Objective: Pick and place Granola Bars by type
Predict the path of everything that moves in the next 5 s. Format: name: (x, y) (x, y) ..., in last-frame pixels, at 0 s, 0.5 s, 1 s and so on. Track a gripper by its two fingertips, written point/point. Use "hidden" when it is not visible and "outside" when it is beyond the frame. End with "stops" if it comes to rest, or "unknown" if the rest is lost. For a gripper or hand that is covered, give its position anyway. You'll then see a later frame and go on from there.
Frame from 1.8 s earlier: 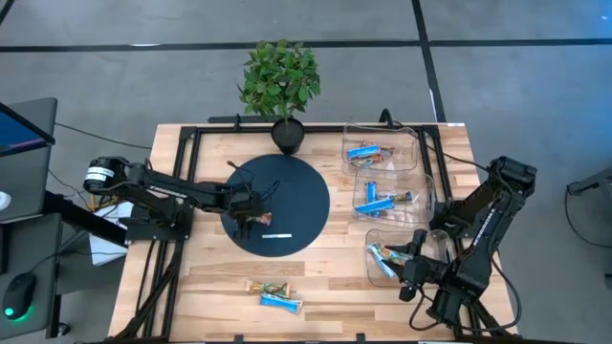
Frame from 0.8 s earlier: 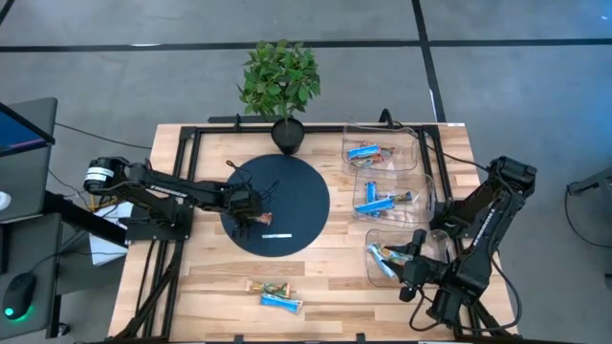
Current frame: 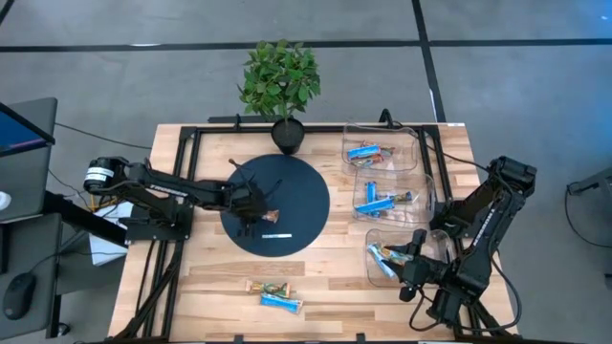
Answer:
red granola bar: (262, 215) (289, 203) (297, 181) (332, 167) (366, 153) (365, 149) (365, 146) stops
robot's left gripper: (261, 214)/(261, 217) (291, 201)/(291, 205) (303, 179)/(303, 182) (336, 172)/(336, 176) (364, 151)/(364, 154) (369, 141)/(369, 144) (363, 132)/(365, 138) (366, 136)/(368, 148) (325, 174)/(321, 186) (279, 213)/(273, 223) (265, 222)/(259, 232)
robot's right gripper: (382, 259)/(384, 248) (379, 255)/(382, 244) (377, 251)/(380, 239) (377, 251)/(380, 240) (378, 253)/(380, 241) (378, 255)/(381, 243) (378, 255)/(380, 243) (378, 255)/(380, 244) (378, 255)/(380, 244) (377, 254)/(380, 242) (369, 248)/(372, 237)

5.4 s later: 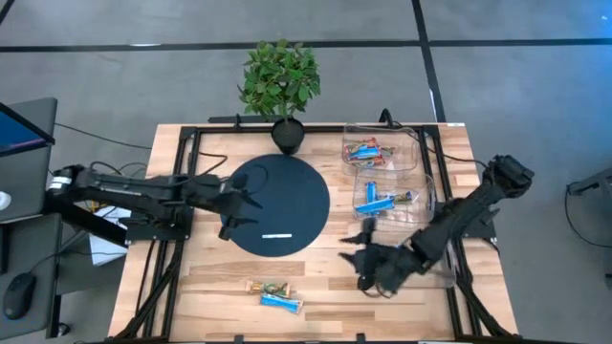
robot's left gripper: (263, 209)/(260, 221) (259, 219)/(256, 232) (254, 224)/(252, 237) (251, 213)/(252, 225) stops
robot's right gripper: (340, 252)/(340, 240) (312, 275)/(307, 262) (278, 291)/(273, 279) (264, 298)/(261, 286) (268, 289)/(266, 278) (275, 290)/(273, 279) (280, 291)/(278, 280) (283, 294)/(280, 283) (289, 289)/(288, 282) (289, 284)/(288, 282) (287, 280)/(287, 280)

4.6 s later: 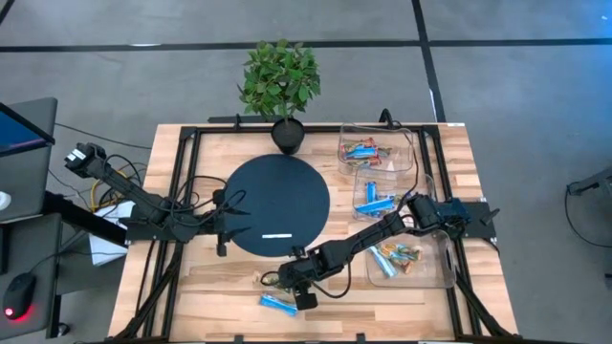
green and gold granola bar: (274, 283) (272, 282) (272, 275) (291, 268) (307, 266) (308, 264) (308, 262) stops
robot's right gripper: (289, 283)/(289, 283) (286, 277)/(286, 277) (280, 272)/(280, 272) (289, 261)/(289, 261) (316, 264)/(316, 264) (328, 268)/(328, 268) (328, 265)/(329, 259) (328, 269)/(330, 254) (314, 276)/(316, 260) (305, 263)/(310, 248) (313, 269)/(317, 254)

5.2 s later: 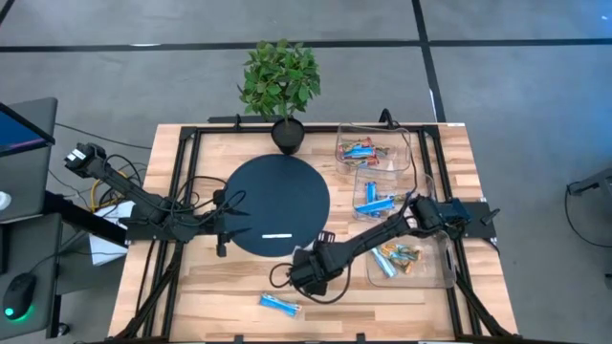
green and gold granola bar: (310, 258) (315, 259) (319, 259) (331, 266) (345, 273) (367, 258) (385, 248) (395, 249) (396, 253) stops
robot's left gripper: (250, 215)/(251, 228) (250, 215)/(251, 228) (250, 215)/(251, 228) (250, 215)/(251, 228) (251, 215)/(251, 227) (251, 216)/(251, 229) (251, 219)/(251, 232) (251, 219)/(251, 232) (252, 229)/(250, 242) (255, 252)/(249, 264) (271, 272)/(265, 284)
robot's right gripper: (317, 269)/(319, 255) (320, 268)/(320, 264) (322, 263)/(322, 260) (342, 267)/(342, 264) (352, 282)/(352, 279) (367, 259)/(368, 257) (396, 256)/(397, 254) (406, 256)/(407, 253) (403, 256)/(407, 247) (397, 278)/(399, 267) (403, 256)/(404, 245)

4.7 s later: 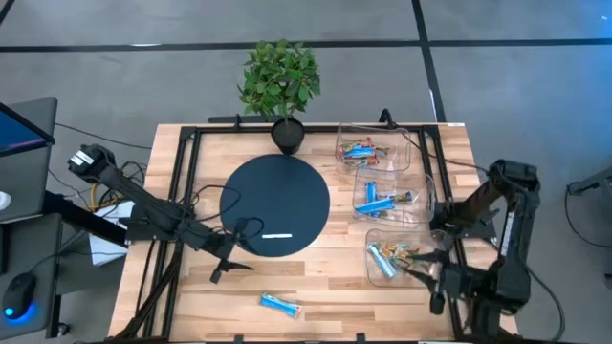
blue granola bar: (279, 305) (279, 305) (279, 305) (279, 305) (279, 305) (279, 305) (281, 301) (290, 284) (306, 271) (331, 263) (356, 255)
robot's left gripper: (260, 256)/(254, 269) (277, 283)/(271, 295) (277, 285)/(272, 297) (277, 289)/(273, 302) (278, 295)/(273, 308) (281, 299)/(276, 313) (283, 293)/(279, 307) (288, 287)/(286, 293) (302, 261)/(301, 266) (324, 248)/(324, 253) (350, 246)/(350, 251)
robot's right gripper: (403, 269)/(406, 258) (403, 248)/(404, 237) (376, 263)/(373, 252) (360, 221)/(360, 210) (352, 216)/(351, 205) (351, 218)/(351, 208) (352, 220)/(351, 210) (352, 221)/(351, 211) (353, 222)/(352, 211) (351, 204)/(352, 193) (350, 181)/(353, 171)

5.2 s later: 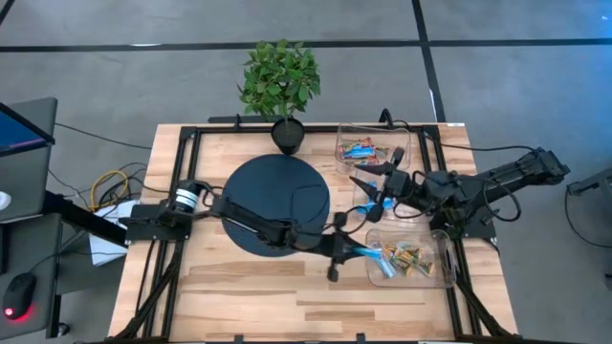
blue granola bar: (366, 252) (383, 256) (386, 278) stops
robot's left gripper: (366, 247)/(365, 253) (390, 253)/(389, 259) (392, 250)/(389, 265) (372, 251)/(364, 268) (314, 204)/(311, 223) (256, 184)/(257, 202) (237, 182)/(239, 200) (241, 180)/(242, 198) (235, 179)/(236, 195) (236, 185)/(237, 201) (238, 189)/(239, 205)
robot's right gripper: (350, 176)/(354, 166) (350, 176)/(354, 166) (350, 176)/(354, 166) (364, 183)/(367, 173) (397, 179)/(399, 169) (399, 189)/(401, 180) (401, 201)/(400, 191) (390, 198)/(389, 188) (395, 190)/(395, 181) (394, 201)/(393, 192) (387, 204)/(386, 195)

